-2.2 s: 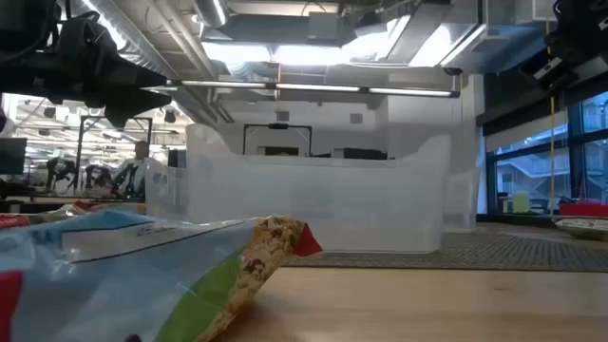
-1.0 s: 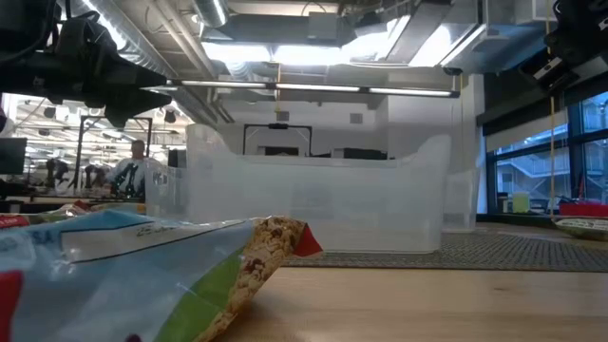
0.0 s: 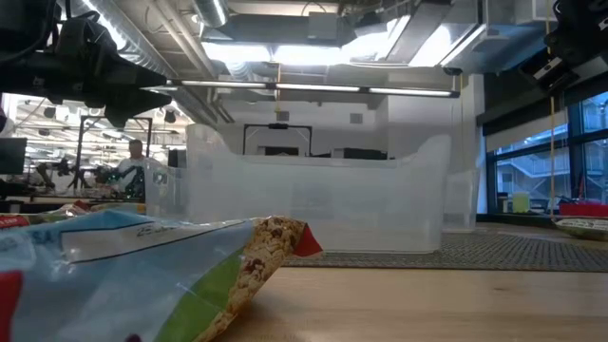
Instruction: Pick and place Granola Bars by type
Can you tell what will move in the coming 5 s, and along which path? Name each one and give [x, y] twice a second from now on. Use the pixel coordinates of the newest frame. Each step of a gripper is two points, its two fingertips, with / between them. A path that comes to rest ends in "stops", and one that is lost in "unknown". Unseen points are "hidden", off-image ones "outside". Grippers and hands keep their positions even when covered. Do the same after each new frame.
yellow and purple granola bar: [591, 228] [591, 228] [591, 228] [591, 228] [591, 228] [591, 228] [590, 228] [589, 227] [574, 187] [498, 140] [394, 141]
robot's left gripper: [172, 99]/[166, 83] [172, 99]/[166, 83] [172, 99]/[166, 83] [172, 100]/[169, 85] [171, 102]/[172, 88] [171, 102]/[172, 88] [171, 102]/[172, 88] [171, 102]/[172, 88] [171, 102]/[172, 88] [171, 86]/[173, 70] [171, 96]/[175, 82]
robot's right gripper: outside outside/[527, 9] outside/[477, 30] [476, 25]/[479, 45] [559, 138]/[574, 141] [593, 211]/outside [580, 225]/[601, 220] [590, 241]/[601, 236] [590, 218]/[594, 215] [447, 119]/[451, 120] [374, 135]/[376, 135]

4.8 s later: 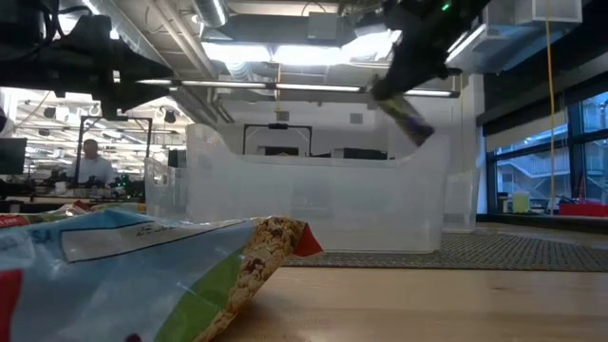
yellow and purple granola bar: [402, 114] [382, 181] hidden hidden hidden hidden hidden hidden hidden hidden hidden
light blue granola bar: [122, 210] [122, 210] [122, 210] [122, 210] [122, 210] [122, 209] [124, 206] [153, 169] [201, 110] [207, 139] [202, 181]
robot's left gripper: [171, 91]/[174, 75] [170, 114]/[177, 104] [153, 112]/[164, 112] [132, 158]/[143, 163] [136, 195]/[146, 201] [129, 211]/[135, 217] [134, 211]/[136, 213] [161, 173]/[164, 173] [224, 94]/[225, 90] [230, 144]/[231, 142] [223, 183]/[223, 183]
robot's right gripper: [378, 101]/[381, 103] [372, 178]/[375, 177] [374, 197]/[376, 196] [372, 190]/[380, 190] [368, 133]/[377, 141] [384, 97]/[392, 114] [486, 98]/[502, 118] outside outside outside outside

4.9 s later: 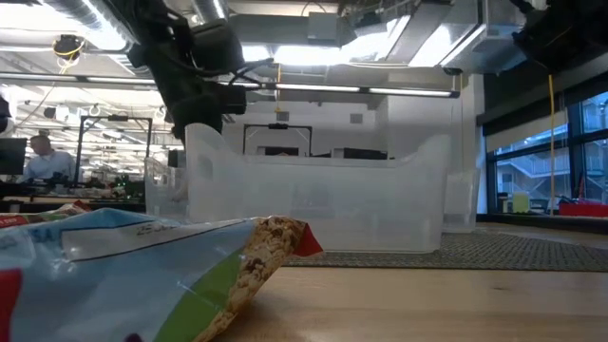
light blue granola bar: [202, 181] [201, 185] [206, 212] stops
red and green granola bar: hidden hidden hidden hidden hidden hidden [457, 48] [346, 69] [321, 129] [314, 184] [291, 223]
robot's left gripper: [224, 181]/[224, 180] [223, 184]/[223, 184] [223, 184]/[223, 183] [226, 174]/[226, 171] [229, 105]/[229, 94] [207, 71]/[205, 53] [135, 83]/[133, 61] [65, 100]/[71, 83] [84, 119]/[94, 107] [117, 98]/[126, 74] [89, 123]/[93, 81]
robot's right gripper: outside outside outside outside outside outside [450, 61]/[455, 63] [290, 50]/[296, 56] [281, 141]/[286, 142] [275, 173]/[280, 174] [317, 150]/[321, 152]

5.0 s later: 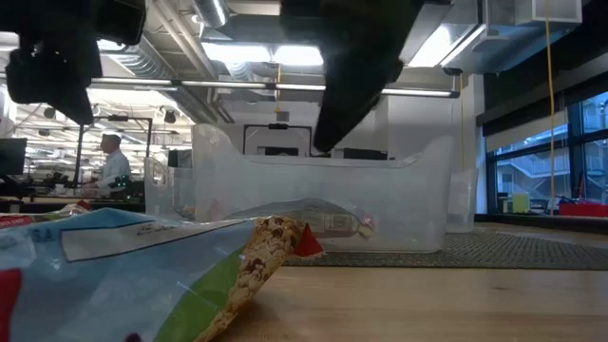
robot's left gripper: [89, 123]/[93, 81] [72, 171]/[88, 138] [41, 188]/[60, 177] [18, 246]/[46, 250] [8, 249]/[32, 253] outside/[12, 239] [79, 136]/[86, 130] [90, 135]/[99, 128] [55, 182]/[80, 170] [53, 213]/[72, 200] [29, 249]/[43, 246]
robot's right gripper: [317, 150]/[321, 152] [327, 141]/[330, 144] [327, 141]/[330, 144] [326, 140]/[329, 144] [332, 138]/[335, 144] [384, 58]/[381, 74] [440, 29]/[433, 50] [445, 23]/[439, 44] [447, 22]/[440, 45] [439, 25]/[433, 45] [436, 27]/[431, 45]

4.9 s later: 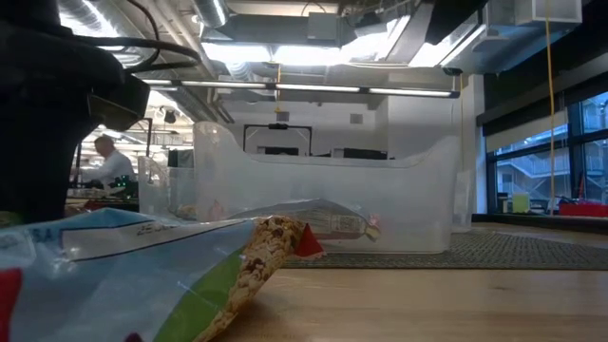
red and green granola bar: [38, 219] [40, 206] [177, 109] [293, 54] [318, 150] [330, 196] [342, 226] stops
robot's left gripper: [27, 249]/[45, 245] [39, 227]/[42, 226] [231, 16]/[232, 10] [322, 80]/[323, 77] [334, 163]/[337, 161] [335, 163]/[338, 160] [332, 156]/[340, 146] [329, 137]/[336, 122] [308, 118]/[311, 96] [227, 128]/[223, 113] [217, 63]/[218, 49]
robot's right gripper: [437, 26]/[431, 45] [442, 25]/[435, 46] [444, 26]/[435, 46] [481, 25]/[473, 46] outside/[558, 9] outside outside outside outside outside outside

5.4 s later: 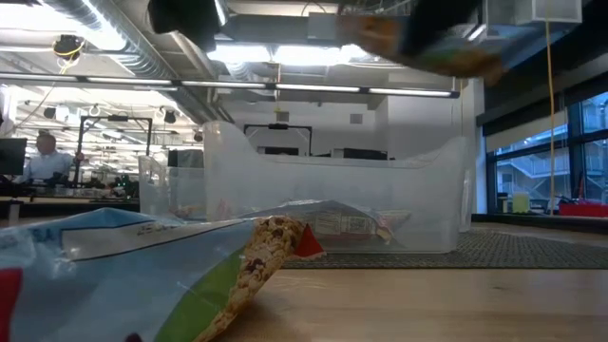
light blue granola bar: [422, 48] [359, 52] [333, 30] [288, 4] [277, 2] hidden hidden [241, 6] [223, 51] [211, 130] [211, 188]
robot's left gripper: [213, 51]/[215, 36] [178, 68]/[178, 64] [211, 10]/outside [231, 10]/outside [234, 2]/outside outside outside outside [236, 43]/[237, 37] [235, 130]/[237, 127] [240, 172]/[242, 171]
robot's right gripper: [407, 57]/[407, 62] [344, 68]/[344, 71] [323, 36]/[324, 39] outside/[270, 5] outside outside outside outside [284, 51]/[293, 63] [339, 111]/[350, 111] [353, 138]/[363, 141]

